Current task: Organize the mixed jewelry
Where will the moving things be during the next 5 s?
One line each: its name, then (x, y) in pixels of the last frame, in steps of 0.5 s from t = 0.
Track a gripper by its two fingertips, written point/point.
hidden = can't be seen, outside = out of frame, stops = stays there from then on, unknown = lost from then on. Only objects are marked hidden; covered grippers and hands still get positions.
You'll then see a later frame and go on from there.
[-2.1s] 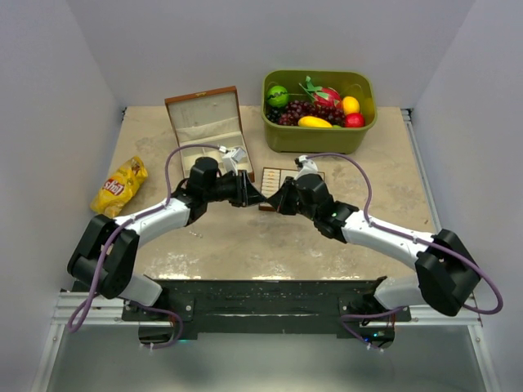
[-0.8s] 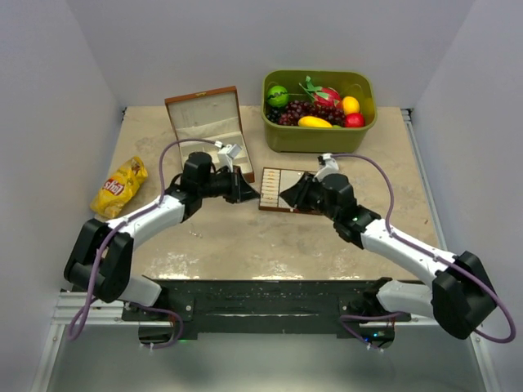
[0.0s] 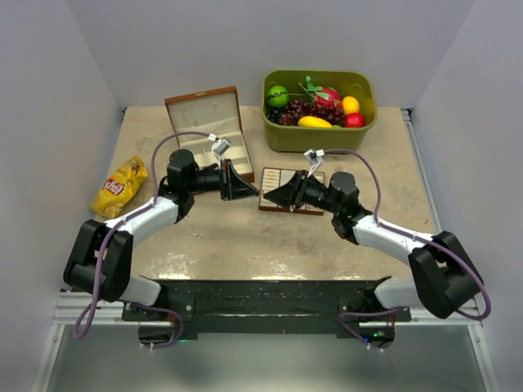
robot's left gripper: (259, 192)/(259, 192) (259, 193)/(259, 193) (259, 195)/(259, 195) (259, 194)/(259, 194) (259, 195)/(259, 195) (259, 195)/(259, 196) (259, 195)/(259, 195) (257, 195)/(259, 198) (227, 174)/(240, 180) (202, 182)/(221, 188) (201, 182)/(220, 189)
robot's right gripper: (264, 195)/(268, 194) (260, 196)/(264, 194) (261, 194)/(263, 192) (261, 194)/(263, 193) (261, 194)/(262, 193) (261, 194)/(262, 194) (261, 195)/(261, 194) (262, 197)/(263, 197) (274, 185)/(274, 185) stops

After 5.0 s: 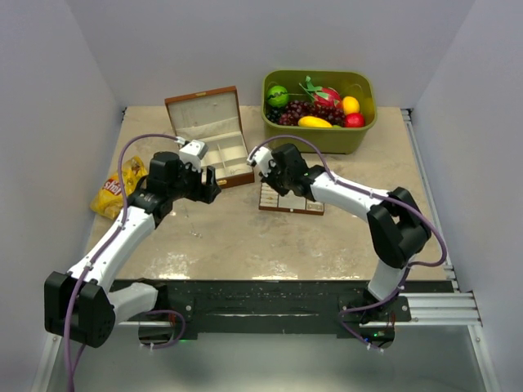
robot's right gripper: (274, 185)/(274, 184) (270, 187)/(270, 187) (271, 188)/(271, 187) (271, 191)/(271, 190) (270, 191)/(270, 191) (270, 193)/(270, 192) (270, 193)/(270, 193) (269, 196)/(271, 192) (269, 196)/(271, 191) (270, 195)/(272, 190) (273, 185)/(274, 184)

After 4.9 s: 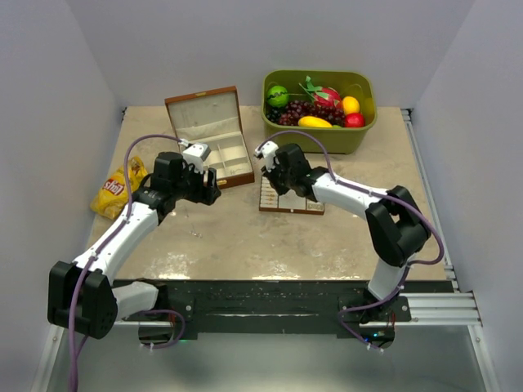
small gold ring: (270, 196) (270, 196) (270, 196) (270, 196) (269, 196) (269, 195) (269, 195) (269, 195) (269, 195) (269, 196) (282, 195)
flat jewelry tray with ring rolls: (292, 191) (292, 191) (292, 191) (292, 191) (291, 191) (291, 191) (291, 191) (291, 191) (291, 191) (292, 192) (305, 191)
robot's left gripper: (202, 187)/(220, 193) (202, 187)/(220, 193) (202, 187)/(220, 193) (202, 187)/(220, 193) (202, 187)/(220, 193) (198, 184)/(219, 191) (185, 178)/(212, 184) stops
robot's right gripper: (272, 185)/(274, 183) (274, 194)/(274, 194) (272, 192)/(272, 192) (271, 194)/(271, 194) (270, 193)/(270, 193) (277, 175)/(288, 174) (322, 190)/(340, 194) (323, 198)/(335, 200) (322, 201)/(330, 202) (322, 202)/(326, 203) (332, 201)/(334, 201)

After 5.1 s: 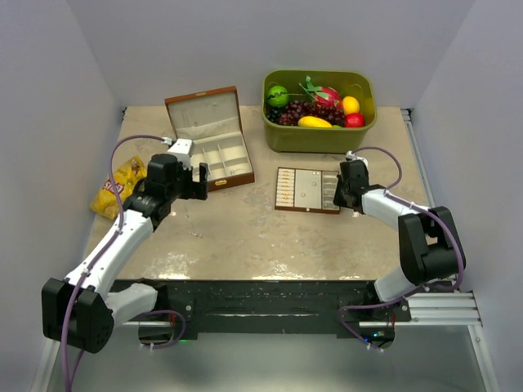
small gold ring: (285, 195) (303, 189) (306, 188) (306, 188) (306, 188) (306, 188) (306, 188) hidden (306, 188) stops
flat jewelry tray with ring rolls: (308, 190) (326, 186) stops
brown jewelry box with hinged lid: (210, 140) (210, 140) (210, 140) (214, 144) (234, 160) (240, 176) stops
robot's left gripper: (179, 180)/(207, 184) (168, 176)/(194, 174) (179, 176)/(196, 174) (189, 181)/(192, 181) (208, 197)/(210, 197) (209, 210)/(211, 209) (211, 214)/(213, 212) (206, 220)/(219, 215) (145, 183)/(172, 170) (130, 194)/(155, 179) (130, 194)/(155, 179)
robot's right gripper: (339, 200)/(340, 200) (360, 197)/(361, 197) (352, 190)/(361, 191) (344, 181)/(354, 183) (329, 194)/(338, 196) (318, 197)/(327, 198) (302, 201)/(311, 202) (286, 207)/(295, 207) (229, 221)/(240, 216) (194, 234)/(203, 227) (193, 236)/(201, 228)

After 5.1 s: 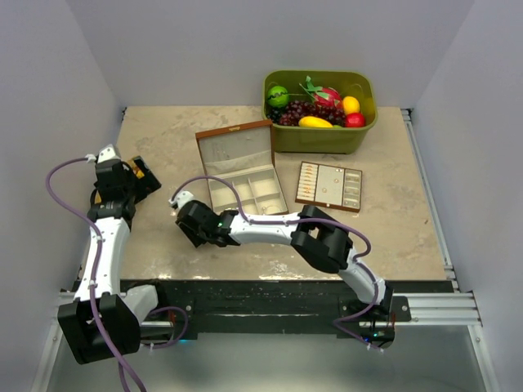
thin silver chain necklace: hidden hidden hidden hidden (234, 245) (273, 233) (275, 223) (280, 217) (280, 212) (279, 215) (279, 216)
robot's left gripper: (130, 194)/(155, 179) (130, 193)/(155, 178) (131, 193)/(156, 178) (134, 192)/(159, 178) (173, 188)/(196, 184) (235, 187)/(252, 198) (263, 192)/(278, 205) (268, 193)/(281, 204) (271, 194)/(283, 203) (253, 182)/(270, 191) (256, 197)/(271, 208)
robot's right gripper: (193, 235)/(201, 228) (196, 233)/(201, 229) (199, 231)/(200, 231) (206, 227)/(206, 227) (256, 231)/(256, 231) (281, 208)/(281, 208) (281, 195)/(281, 195) stops

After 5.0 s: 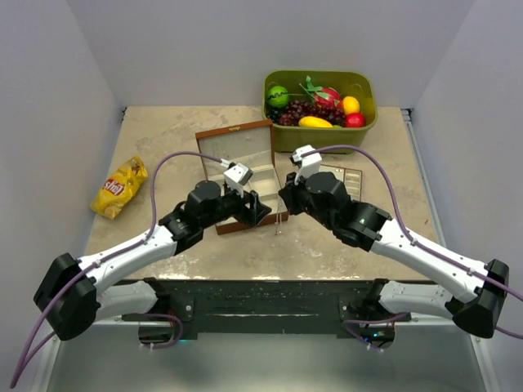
thin silver chain necklace: (279, 216) (277, 215) (274, 215) (273, 215) (274, 214) (271, 212) (270, 212) (269, 213) (267, 203) (261, 180) (257, 164)
robot's left gripper: (256, 197)/(271, 208) (263, 197)/(277, 209) (263, 197)/(276, 208) (263, 197)/(276, 206) (262, 193)/(275, 203) (261, 194)/(275, 203) (265, 197)/(276, 204) (267, 202)/(272, 206) (269, 188)/(269, 188) (250, 143)/(250, 143) (243, 142)/(243, 142)
robot's right gripper: (280, 191)/(281, 191) (279, 190)/(279, 190) (277, 189)/(277, 189) (276, 189)/(276, 189) (275, 190)/(276, 190) (272, 189)/(273, 189) (273, 188)/(273, 188) (273, 187)/(274, 187) (275, 179)/(276, 179) (270, 151)/(271, 151) (266, 137)/(266, 136)

